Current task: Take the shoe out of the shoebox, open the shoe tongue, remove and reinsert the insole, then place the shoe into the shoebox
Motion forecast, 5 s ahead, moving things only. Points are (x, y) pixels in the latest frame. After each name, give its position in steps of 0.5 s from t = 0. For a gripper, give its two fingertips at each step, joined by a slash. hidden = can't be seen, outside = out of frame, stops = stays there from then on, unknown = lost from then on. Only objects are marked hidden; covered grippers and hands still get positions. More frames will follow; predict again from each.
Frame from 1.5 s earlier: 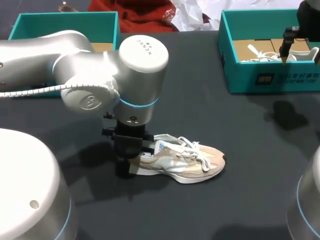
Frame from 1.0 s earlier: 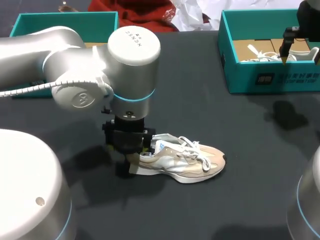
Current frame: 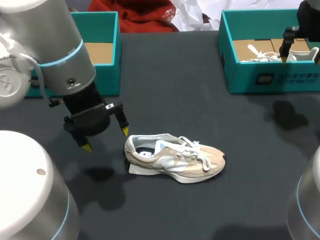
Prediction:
robot's left gripper: (123, 135)/(93, 149) (112, 124)/(88, 146) (109, 120)/(92, 146) (103, 129)/(93, 156) (102, 133)/(94, 159) (102, 142)/(98, 166) (102, 143)/(99, 167) (104, 144)/(100, 168) (108, 144)/(104, 167) (116, 143)/(112, 166) (125, 143)/(121, 164)

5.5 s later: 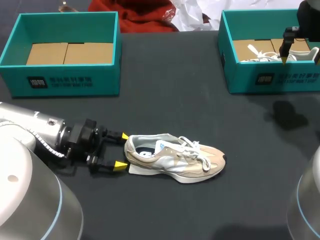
robot's left gripper: (131, 144)/(127, 166) (134, 146)/(130, 168) (139, 146)/(135, 168) (144, 146)/(140, 168) (148, 146)/(144, 167) (151, 147)/(148, 167) (148, 147)/(147, 167) stops
robot's right gripper: (283, 64)/(313, 64) (283, 64)/(313, 64) (283, 64)/(313, 64) (283, 64)/(313, 64) (283, 64)/(313, 64) (283, 64)/(313, 64) (283, 64)/(313, 64) (283, 64)/(313, 64) (283, 64)/(313, 64) (270, 70)/(299, 69) (249, 83)/(280, 83)

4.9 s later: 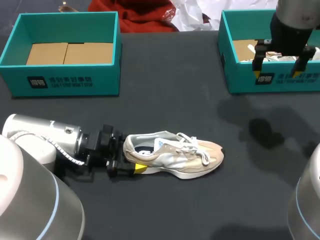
robot's right gripper: (257, 77)/(287, 78) (223, 96)/(256, 98) (196, 112)/(229, 114) (185, 115)/(217, 116) (167, 124)/(199, 123) (156, 132)/(188, 130) (147, 145)/(177, 140) (142, 149)/(171, 143) (148, 149)/(174, 140) (153, 151)/(177, 139) (157, 152)/(179, 139)

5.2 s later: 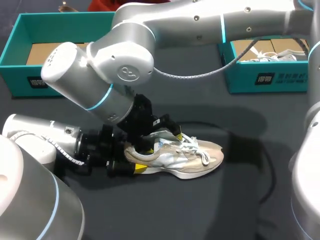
robot's right gripper: (159, 152)/(180, 141) (168, 150)/(183, 142) (173, 149)/(188, 142) (181, 148)/(192, 144) (183, 147)/(195, 144) (186, 145)/(195, 143) (188, 144)/(189, 143) (197, 145)/(198, 145) (199, 147)/(200, 148) (207, 149)/(208, 150) (207, 149)/(208, 149)

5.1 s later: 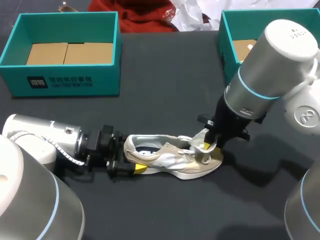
robot's right gripper: (206, 148)/(209, 149) (208, 146)/(213, 148) (218, 148)/(226, 151) (222, 141)/(231, 144) (219, 126)/(227, 128) (199, 116)/(200, 116) (177, 123)/(177, 123) (164, 131)/(164, 131) (150, 138)/(150, 138) (142, 146)/(142, 145) (146, 146)/(146, 146)

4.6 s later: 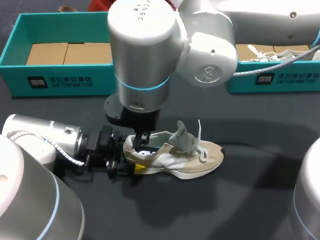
robot's right gripper: (143, 145)/(143, 145) (147, 146)/(147, 146) (146, 150)/(146, 150) (143, 153)/(143, 153) (149, 156)/(149, 156) (157, 156)/(157, 156) (149, 151)/(149, 151) (150, 155)/(150, 154) (161, 155)/(161, 155) (164, 155)/(164, 151) (166, 158)/(168, 149)

